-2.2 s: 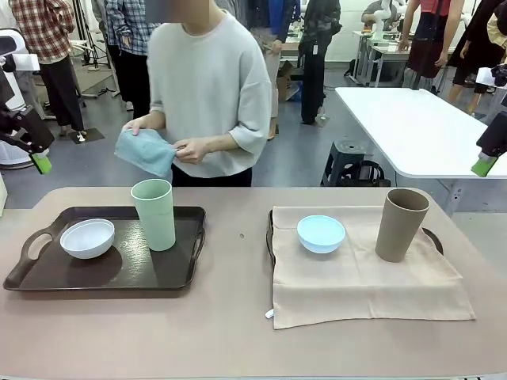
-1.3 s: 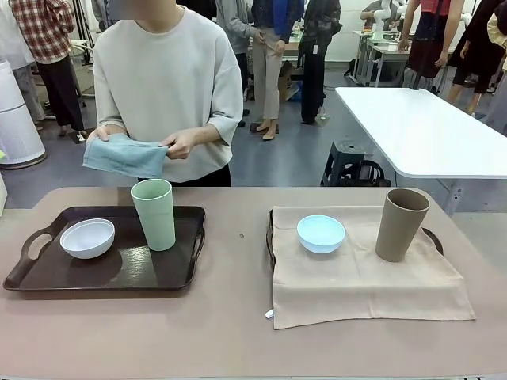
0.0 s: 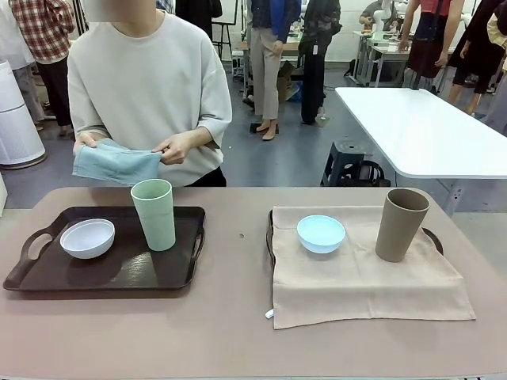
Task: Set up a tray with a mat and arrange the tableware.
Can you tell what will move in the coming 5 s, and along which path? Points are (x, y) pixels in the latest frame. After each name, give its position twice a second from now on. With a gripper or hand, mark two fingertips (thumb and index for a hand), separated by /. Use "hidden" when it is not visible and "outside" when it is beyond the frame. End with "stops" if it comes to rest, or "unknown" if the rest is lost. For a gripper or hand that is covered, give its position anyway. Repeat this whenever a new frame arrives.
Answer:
light blue cloth mat: (116, 162) (121, 155) (121, 154) (129, 146) (146, 140) (154, 147) (157, 153) (160, 155) (163, 158) (162, 159) (158, 158)
hand on the left: (95, 146)/(81, 149) (102, 135)/(87, 137) (108, 121)/(100, 126) (120, 113)/(122, 116) (130, 114)/(138, 118) (134, 117)/(136, 125) (149, 116)/(150, 121) (150, 118)/(147, 123) (150, 121)/(145, 126) (149, 123)/(143, 128) (144, 121)/(137, 127)
hand on the right: (152, 150)/(160, 157) (158, 146)/(166, 154) (160, 147)/(163, 161) (163, 139)/(153, 156) (162, 121)/(146, 135) (161, 115)/(155, 123) (164, 116)/(157, 123) (162, 119)/(155, 127) (160, 123)/(154, 130) (163, 123)/(158, 131) (169, 126)/(165, 134)
robot's left gripper: outside outside outside outside outside outside (2, 145)/outside (7, 155)/outside (6, 153)/outside (14, 163)/outside (15, 174)/outside
robot's right gripper: outside outside outside outside outside (451, 141)/(453, 127) (343, 152)/(333, 154) (304, 167)/(292, 171) (308, 164)/(296, 168) (285, 173)/(280, 182) (239, 185)/(238, 195)

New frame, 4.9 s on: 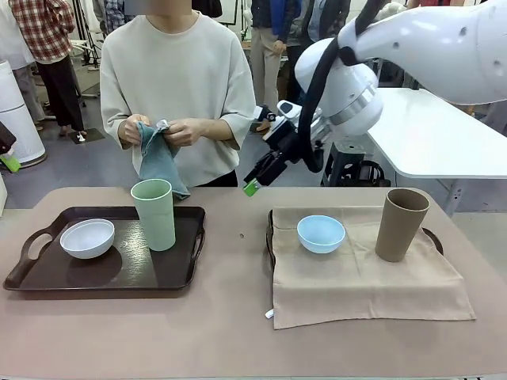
light blue cloth mat: (160, 159) (152, 155) (145, 151) (139, 143) (144, 133) (154, 140) (149, 138) (146, 139) (147, 144) (149, 145) (148, 140)
hand on the left: (148, 124)/(141, 130) (127, 109)/(121, 116) (105, 93)/(100, 102) (96, 76)/(93, 85) (119, 67)/(123, 76) (139, 72)/(146, 83) (127, 74)/(137, 84) (122, 77)/(132, 87) (133, 83)/(140, 92) (141, 88)/(146, 94) (137, 91)/(140, 96)
hand on the right: (167, 123)/(162, 132) (177, 135)/(177, 143) (187, 147)/(192, 154) (189, 152)/(196, 158) (177, 131)/(180, 136) (162, 94)/(161, 100) (165, 99)/(164, 104) (162, 96)/(160, 100) (152, 88)/(151, 94) (151, 89)/(151, 97) (149, 92)/(145, 100)
robot's left gripper: (15, 171)/outside (18, 181)/outside (32, 197)/outside (53, 207)/(13, 212) (57, 208)/(17, 214) (73, 212)/(35, 218) (83, 218)/(46, 222) (83, 218)/(46, 222) (84, 218)/(48, 223) (85, 220)/(49, 225) (87, 225)/(51, 229)
robot's right gripper: (246, 183)/(245, 193) (214, 187)/(213, 201) (208, 189)/(208, 205) (207, 190)/(207, 205) (194, 195)/(197, 213) (182, 203)/(184, 222) (173, 211)/(174, 230) (173, 211)/(174, 230) (174, 208)/(170, 225) (165, 212)/(160, 229) (159, 211)/(154, 229)

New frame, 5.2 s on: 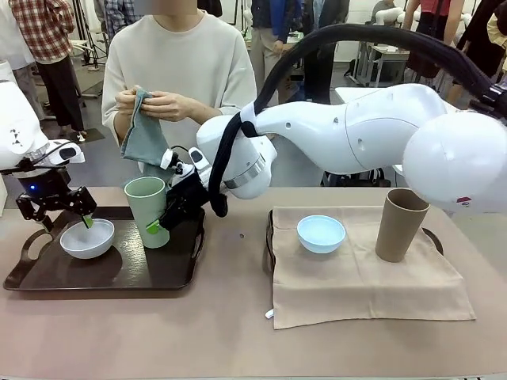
light blue cloth mat: (147, 139) (143, 143) (145, 148) (148, 160) (151, 161) (153, 155) (144, 139) (145, 146) (146, 154) (147, 162) (131, 202)
white bowl: (87, 238) (87, 238) (87, 238) (87, 238) (90, 233) (90, 232) (83, 218) (72, 198) (60, 177) (48, 157) (48, 157)
green cup: (148, 211) (146, 211) (146, 211) (146, 210) (146, 210) (146, 210) (140, 192) (128, 177) (115, 161) (103, 146) (103, 146)
hand on the left: (135, 92)/(138, 97) (142, 98)/(138, 104) (139, 104)/(133, 110) (148, 123)/(143, 130) (148, 127)/(139, 131) (145, 117)/(134, 122) (113, 106)/(102, 108) (93, 110)/(82, 112) (74, 113)/(62, 115) (54, 117)/(41, 119) (38, 164)/(25, 172)
hand on the right: (149, 93)/(143, 101) (147, 103)/(140, 111) (149, 110)/(143, 116) (152, 127)/(145, 137) (156, 127)/(161, 136) (155, 119)/(157, 127) (185, 107)/(190, 116) (197, 129)/(200, 138) (209, 151)/(210, 161) (222, 173)/(220, 184) (210, 202)/(211, 212)
robot's left gripper: (88, 227)/(52, 230) (88, 231)/(53, 234) (83, 239)/(65, 240) (76, 238)/(70, 238) (72, 238)/(69, 238) (71, 236)/(70, 236) (62, 220)/(60, 220) (32, 166)/(30, 166) (25, 163)/(23, 163) stops
robot's right gripper: (155, 211)/(150, 229) (151, 211)/(146, 228) (146, 216)/(144, 225) (147, 216)/(145, 225) (149, 212)/(146, 228) (147, 216)/(145, 225) (145, 193)/(139, 209) (128, 162)/(118, 185) (121, 152)/(108, 178) stops

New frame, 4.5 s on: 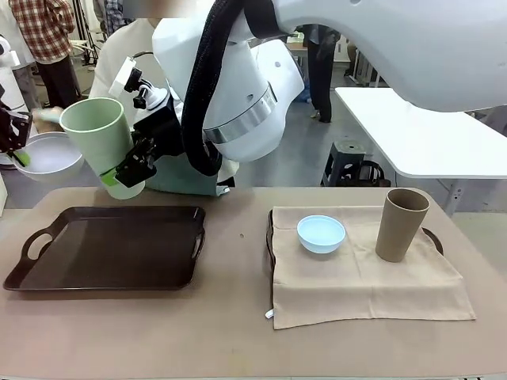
light blue cloth mat: (147, 162) (131, 202) (116, 243) (107, 267) stops
white bowl: (48, 157) (48, 157) (48, 157) (48, 157) (48, 157) (53, 169) (62, 191) (83, 225) (85, 226) (90, 230) (96, 235)
green cup: (103, 146) (103, 146) (103, 146) (103, 146) (103, 146) (114, 161) (129, 184) (143, 213) (143, 216) (144, 221) (146, 224)
hand on the left: (54, 117)/(41, 119) (38, 164)/(25, 172) (22, 211)/(10, 225) (12, 239)/(0, 257) outside outside outside (138, 193)/(134, 201) (142, 194)/(138, 202) (149, 194)/(145, 202) (155, 194)/(151, 202)
hand on the right: (222, 173)/(220, 184) (210, 202)/(211, 212) (197, 230)/(202, 241) (192, 227)/(199, 236) (197, 176)/(204, 181) outside outside outside outside outside outside
robot's left gripper: (26, 163)/(24, 163) (26, 163)/(24, 163) (26, 163)/(24, 163) (26, 163)/(24, 163) (26, 163)/(24, 163) (26, 163)/(24, 163) (41, 203)/(39, 204) (62, 230)/(60, 231) (63, 230)/(62, 231) (69, 237)/(67, 238) (75, 240)/(73, 240)
robot's right gripper: (118, 153)/(105, 180) (118, 153)/(105, 180) (118, 153)/(105, 180) (118, 153)/(105, 180) (118, 153)/(105, 180) (119, 154)/(106, 180) (140, 194)/(131, 216) (146, 218)/(139, 239) (148, 220)/(141, 241) (149, 222)/(143, 244) (150, 226)/(145, 247)

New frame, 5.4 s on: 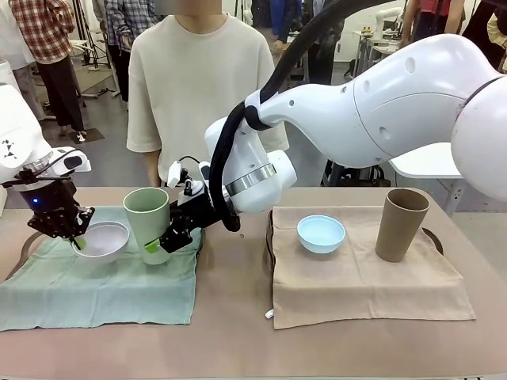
hand on the left: (158, 192)/(155, 201) (159, 192)/(156, 201) (160, 192)/(157, 201) (161, 192)/(158, 200) (161, 191)/(157, 200) (160, 191)/(157, 200) (162, 191)/(158, 199) (167, 190)/(164, 199) (174, 189)/(171, 199) (179, 188)/(176, 198) (175, 189)/(171, 198)
robot's left gripper: (80, 247)/(78, 247) (87, 249)/(75, 251) (89, 249)/(73, 251) (87, 239)/(62, 242) (78, 213)/(52, 214) (86, 172)/(59, 168) (94, 167)/(66, 161) (93, 167)/(65, 162) (93, 167)/(65, 162) (92, 176)/(53, 172) (91, 169)/(49, 170)
robot's right gripper: (152, 227)/(147, 248) (154, 231)/(149, 253) (161, 229)/(155, 251) (195, 228)/(183, 247) (232, 206)/(209, 220) (290, 194)/(252, 206) (299, 185)/(254, 196) (300, 188)/(255, 199) (300, 188)/(255, 199) (326, 183)/(283, 190) (473, 173)/(425, 161)

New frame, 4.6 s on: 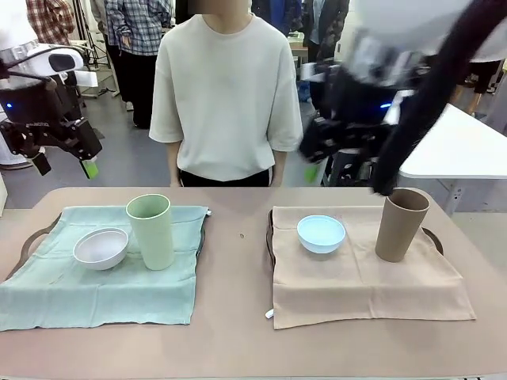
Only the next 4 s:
hand on the right: (270, 188)/(273, 198) (262, 188)/(265, 198) (258, 188)/(261, 198) stops
robot's left gripper: (91, 176)/(50, 173) (91, 169)/(50, 171) (91, 171)/(50, 172) (66, 149)/(34, 168) outside outside outside outside outside
robot's right gripper: (347, 179)/(304, 182) (503, 177)/(453, 161) outside/(474, 165) outside outside outside outside stops

